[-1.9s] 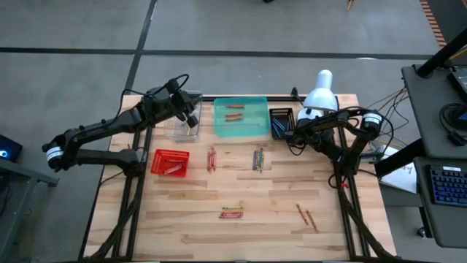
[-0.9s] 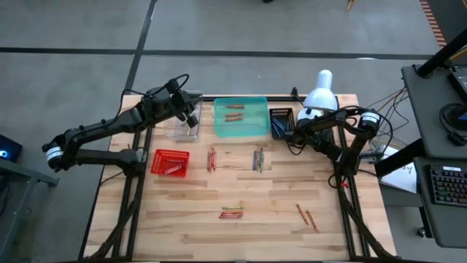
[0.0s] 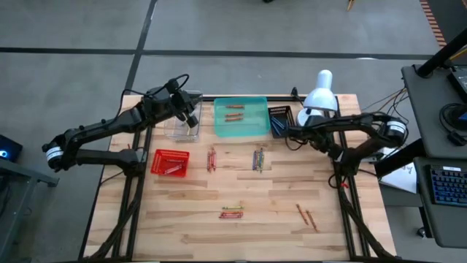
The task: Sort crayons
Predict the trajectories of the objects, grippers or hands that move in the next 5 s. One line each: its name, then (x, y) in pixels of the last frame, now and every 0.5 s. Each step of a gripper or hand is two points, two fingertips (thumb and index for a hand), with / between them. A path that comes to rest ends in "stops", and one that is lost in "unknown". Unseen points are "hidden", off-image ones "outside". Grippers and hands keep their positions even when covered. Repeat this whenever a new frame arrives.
robot's right gripper: (323, 147)/(324, 148) (328, 147)/(329, 147) (329, 143)/(329, 144) (330, 148)/(331, 148) (322, 153)/(323, 154) (321, 151)/(322, 151) (320, 150)/(321, 150) (318, 154)/(321, 155) (324, 158)/(328, 159) stops

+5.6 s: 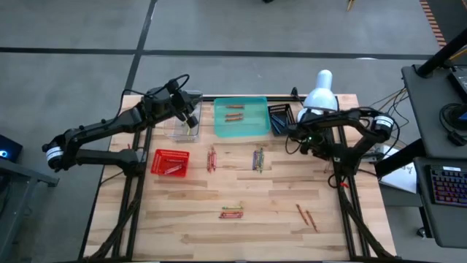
red crayon: (328, 164) (326, 164) (326, 164) (326, 164) (317, 162) (306, 161) (294, 159) hidden hidden hidden hidden
robot's left gripper: (201, 96)/(202, 98) (201, 96)/(202, 98) (201, 96)/(202, 98) (201, 96)/(202, 98) (201, 97)/(202, 98) (201, 98)/(202, 100) (201, 99)/(202, 101) (202, 103)/(203, 104) (209, 114)/(209, 116) (209, 124)/(210, 126) (209, 127)/(209, 129)
robot's right gripper: (328, 160)/(330, 160) (331, 162)/(332, 162) (328, 163)/(328, 163) (328, 165)/(328, 165) (321, 158)/(321, 158) (293, 153)/(293, 153) (286, 147)/(286, 147) (280, 154)/(280, 153) (291, 161)/(291, 157) (288, 161)/(288, 157) (287, 160)/(287, 160)

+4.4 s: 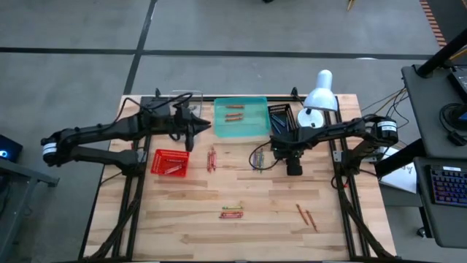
red crayon: hidden hidden hidden (236, 148) (233, 148) (229, 148) (227, 148) (226, 148) (203, 150) hidden hidden
robot's left gripper: (210, 123)/(211, 125) (209, 126)/(209, 128) (210, 129)/(210, 131) (217, 136)/(217, 143) (226, 141)/(225, 149) (231, 145)/(230, 153) (231, 149)/(231, 150) (227, 151)/(227, 151) (200, 154)/(200, 154) (165, 161)/(165, 161) (163, 161)/(163, 163)
robot's right gripper: (289, 161)/(288, 156) (287, 161)/(287, 159) (276, 155)/(276, 155) (237, 147)/(237, 147) (230, 147)/(230, 147) (228, 145)/(228, 145) (228, 146)/(228, 145) (231, 149)/(230, 142) (234, 145)/(234, 139) stops

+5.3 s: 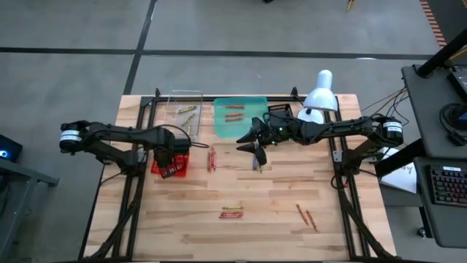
robot's left gripper: (164, 161)/(164, 163) (192, 141)/(192, 144) (211, 127)/(212, 130) (217, 128)/(218, 131) (220, 129)/(220, 132) (220, 129)/(220, 132) (220, 129)/(220, 132) (220, 129)/(220, 132) (220, 129)/(220, 132) (218, 130)/(218, 133) (209, 127)/(210, 129)
robot's right gripper: (236, 148)/(236, 143) (244, 161)/(245, 157) (268, 189)/(272, 186) (304, 210)/(308, 207) (311, 214)/(316, 209) (307, 213)/(311, 209) (307, 216)/(311, 212) (309, 214)/(309, 213) (303, 195)/(303, 195) (252, 152)/(252, 151) (227, 109)/(227, 108)

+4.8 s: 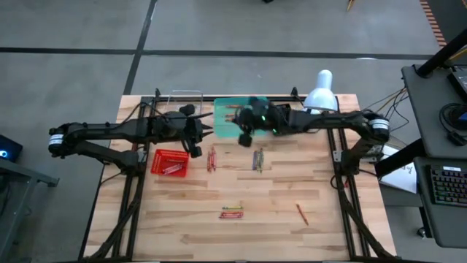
human hand: outside (261, 261)/(260, 254) (265, 256)/(262, 245) (263, 255)/(260, 244) (263, 255)/(259, 242) outside outside outside outside outside outside
robot's left gripper: (212, 128)/(213, 131) (203, 127)/(204, 130) (200, 127)/(201, 130) (200, 127)/(201, 130) (200, 128)/(201, 130) (200, 128)/(201, 131) (207, 137)/(207, 139) (213, 148)/(214, 149) (215, 156)/(215, 156) (217, 156)/(218, 156) (214, 159)/(216, 161)
robot's right gripper: (232, 122)/(232, 121) (233, 106)/(233, 106) (239, 110)/(239, 110) (238, 111)/(238, 111) (237, 112)/(237, 108) (243, 113)/(244, 110) (254, 136)/(255, 133) (261, 155)/(261, 152) (261, 157)/(262, 154) (260, 157)/(260, 154) (257, 156)/(257, 153)

